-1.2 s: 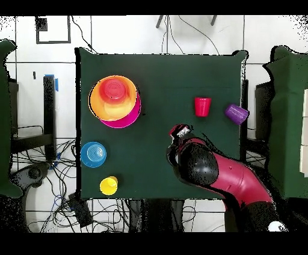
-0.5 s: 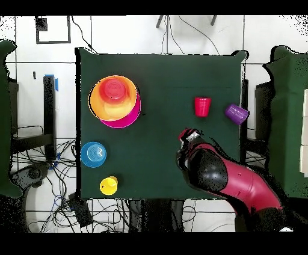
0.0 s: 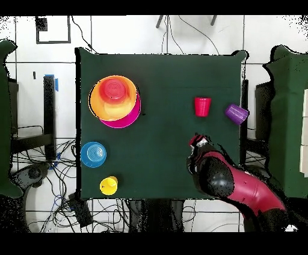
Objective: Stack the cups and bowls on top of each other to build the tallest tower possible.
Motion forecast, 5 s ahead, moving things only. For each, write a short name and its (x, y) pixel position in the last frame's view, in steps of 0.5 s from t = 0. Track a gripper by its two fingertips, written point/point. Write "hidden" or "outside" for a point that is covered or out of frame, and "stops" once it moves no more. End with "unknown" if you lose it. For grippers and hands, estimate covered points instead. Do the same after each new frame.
gripper: (200, 134)/(206, 142) (198, 138)/(204, 145) (197, 142)/(202, 149) (196, 149)/(202, 155) (194, 153)/(200, 160) (192, 157)/(198, 163) (190, 159)/(196, 165) (196, 160)/(202, 166) (202, 159)/(208, 165) (197, 161)/(203, 167) (192, 167)/(198, 173)

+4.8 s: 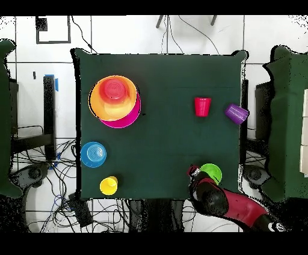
green bowl: (210, 175) (208, 173) (208, 173) (211, 172) (213, 173) (215, 177) (217, 176) (219, 173) (222, 163) (220, 153) (216, 144)
gripper: (193, 165)/(199, 171) (192, 169)/(197, 175) (194, 170)/(200, 176) (198, 169)/(204, 175) (200, 168)/(206, 173) (205, 168)/(206, 169) (205, 168)/(207, 169) (210, 165)/(210, 165) (215, 156)/(215, 156) (212, 146)/(212, 146) (208, 137)/(208, 137)

